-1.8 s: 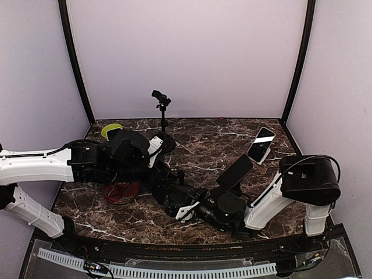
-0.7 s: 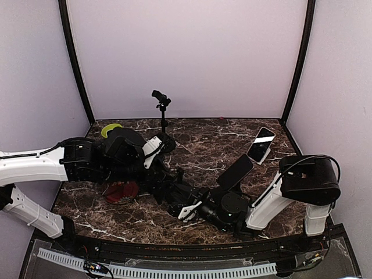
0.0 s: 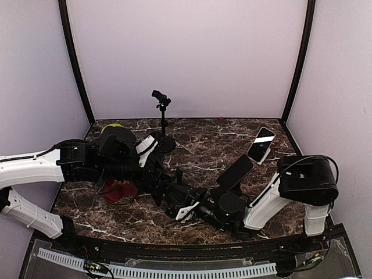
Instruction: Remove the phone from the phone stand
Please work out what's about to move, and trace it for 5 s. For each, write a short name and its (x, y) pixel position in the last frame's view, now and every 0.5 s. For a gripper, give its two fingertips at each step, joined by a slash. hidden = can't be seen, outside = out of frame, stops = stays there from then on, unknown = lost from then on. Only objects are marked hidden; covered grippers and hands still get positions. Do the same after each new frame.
black smartphone: (159, 191) (160, 190) (156, 186) (152, 176) (148, 163) (141, 156) (137, 160) (152, 166) (170, 170) (174, 170) (170, 172)
black round-base clamp stand: (174, 191) (175, 191) (175, 191) (175, 190) (174, 190) (174, 187) (176, 175) (187, 152) (210, 140) (215, 140) (216, 136)
robot's left gripper: (156, 164)/(170, 177) (159, 162)/(171, 176) (155, 157)/(167, 171) (146, 141)/(159, 156) (141, 131)/(156, 143) (132, 128)/(148, 137) (132, 137)/(148, 144) (151, 147)/(166, 153) (168, 155)/(183, 160) (173, 157)/(188, 162) (174, 161)/(185, 165)
robot's right gripper: (168, 192)/(171, 186) (168, 192)/(171, 186) (168, 192)/(171, 186) (166, 195)/(172, 181) (165, 194)/(170, 182) (166, 192)/(168, 186) (168, 172)/(172, 166) (184, 148)/(190, 141) (209, 137)/(216, 130) (213, 137)/(220, 131) (215, 137)/(222, 130)

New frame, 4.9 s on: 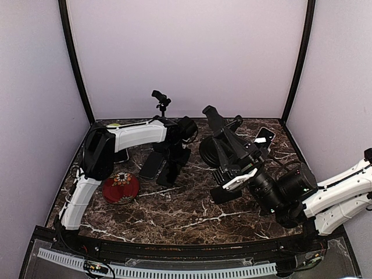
black round-base clamp stand: (217, 139) (212, 127) (203, 120) (192, 135) (183, 149) (179, 158) (180, 160) (180, 158) (183, 161) (188, 157) (191, 152)
robot's left gripper: (174, 162)/(184, 165) (173, 150)/(191, 155) (144, 122)/(168, 124) (132, 122)/(154, 127) (156, 115)/(164, 129) (162, 135)/(163, 144) (168, 141)/(169, 148) (169, 142)/(169, 146) (172, 144)/(172, 147) (182, 144)/(183, 147) (186, 138)/(188, 140)
robot's right gripper: (215, 137)/(222, 130) (212, 127)/(219, 120) (195, 115)/(200, 109) (181, 142)/(183, 136) (174, 147)/(177, 141) (175, 162)/(177, 155) (175, 163)/(177, 157) (178, 160)/(181, 154) (180, 160)/(187, 147) (190, 161)/(205, 136) (195, 154)/(213, 129)

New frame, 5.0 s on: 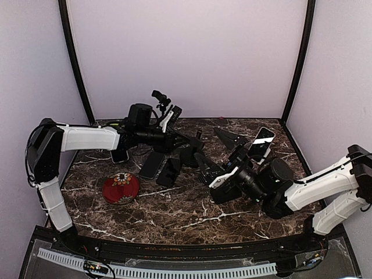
black round-base clamp stand: (191, 152) (190, 142) (191, 143) (191, 143) (191, 143) (191, 143) hidden (191, 143) stops
robot's left gripper: (186, 138)/(188, 140) (184, 132)/(186, 134) (181, 131)/(187, 134) (170, 124)/(183, 132) (155, 104)/(171, 110) (195, 142)/(208, 157) (219, 162)/(230, 178) (225, 167)/(236, 183) (229, 169)/(240, 184) (231, 170)/(241, 183) (232, 171)/(241, 183)
robot's right gripper: (195, 154)/(214, 129) (197, 152)/(216, 127) (197, 152)/(216, 127) (199, 148)/(221, 122) (223, 122)/(255, 97) (264, 109)/(293, 100) (270, 116)/(296, 111) (275, 116)/(301, 113) stops

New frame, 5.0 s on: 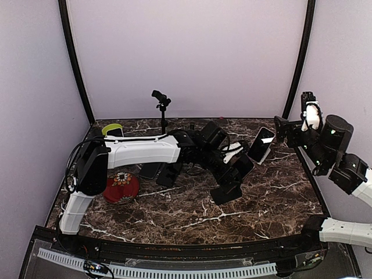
black smartphone: (235, 172) (236, 172) (239, 166) (234, 153) (212, 161) (200, 175) (192, 179) stops
robot's left gripper: (232, 171)/(241, 183) (232, 171)/(241, 183) (234, 166)/(243, 179) (234, 150)/(245, 164) (204, 159)/(218, 169) (188, 172)/(205, 175) (183, 181)/(200, 183) (184, 176)/(201, 178) (183, 176)/(202, 179) (183, 170)/(203, 175) (172, 154)/(193, 158)
robot's right gripper: (276, 118)/(302, 115) (276, 118)/(301, 116) (276, 118)/(301, 116) (275, 119)/(301, 116) (275, 119)/(300, 116) (275, 118)/(301, 115) (277, 118)/(302, 115) (277, 118)/(302, 115) (274, 120)/(299, 116) (255, 127)/(277, 123) (241, 157)/(253, 157)

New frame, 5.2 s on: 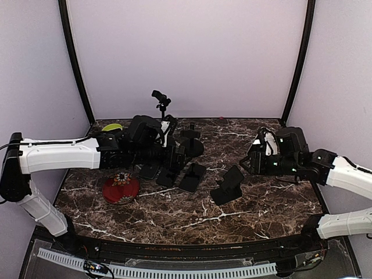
black folding phone stand: (228, 186) (228, 186) (229, 169) (231, 144) (217, 140) (218, 139) (217, 147) stops
robot's left gripper: (171, 152)/(191, 157) (169, 150)/(190, 154) (169, 149)/(189, 154) (159, 146)/(180, 150) (150, 139)/(171, 142) (149, 140)/(169, 143) (148, 140)/(168, 143) (149, 141)/(169, 144) (151, 141)/(170, 144) (158, 140)/(176, 144) (161, 141)/(179, 145)
robot's right gripper: (241, 162)/(252, 163) (237, 171)/(244, 172) (237, 169)/(238, 169) (236, 128)/(236, 128) (221, 124)/(222, 124) (221, 125)/(221, 124) (220, 132)/(221, 131) (221, 122)/(227, 121) (243, 107)/(254, 108) (275, 122)/(285, 129) (276, 130)/(282, 136)

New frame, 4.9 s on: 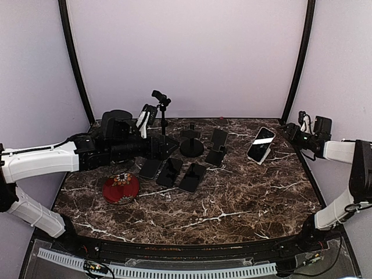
white-edged smartphone: (261, 144) (261, 144) (260, 144) (258, 144) (256, 142) (253, 138) (241, 163) (225, 186) (218, 183) stops
robot's left gripper: (161, 141)/(179, 145) (163, 142)/(181, 145) (165, 141)/(183, 144) (165, 140)/(183, 143) (165, 140)/(183, 143) (165, 139)/(184, 142) (158, 130)/(177, 134) (154, 126)/(174, 130) stops
robot's right gripper: (277, 129)/(284, 136) (272, 128)/(276, 134) (270, 129)/(273, 133) (267, 131)/(268, 133) (267, 128)/(267, 129) (266, 115)/(266, 115) (254, 145)/(254, 145) (235, 170)/(236, 171) (227, 168)/(228, 169) (225, 170)/(226, 172) (225, 165)/(231, 168)

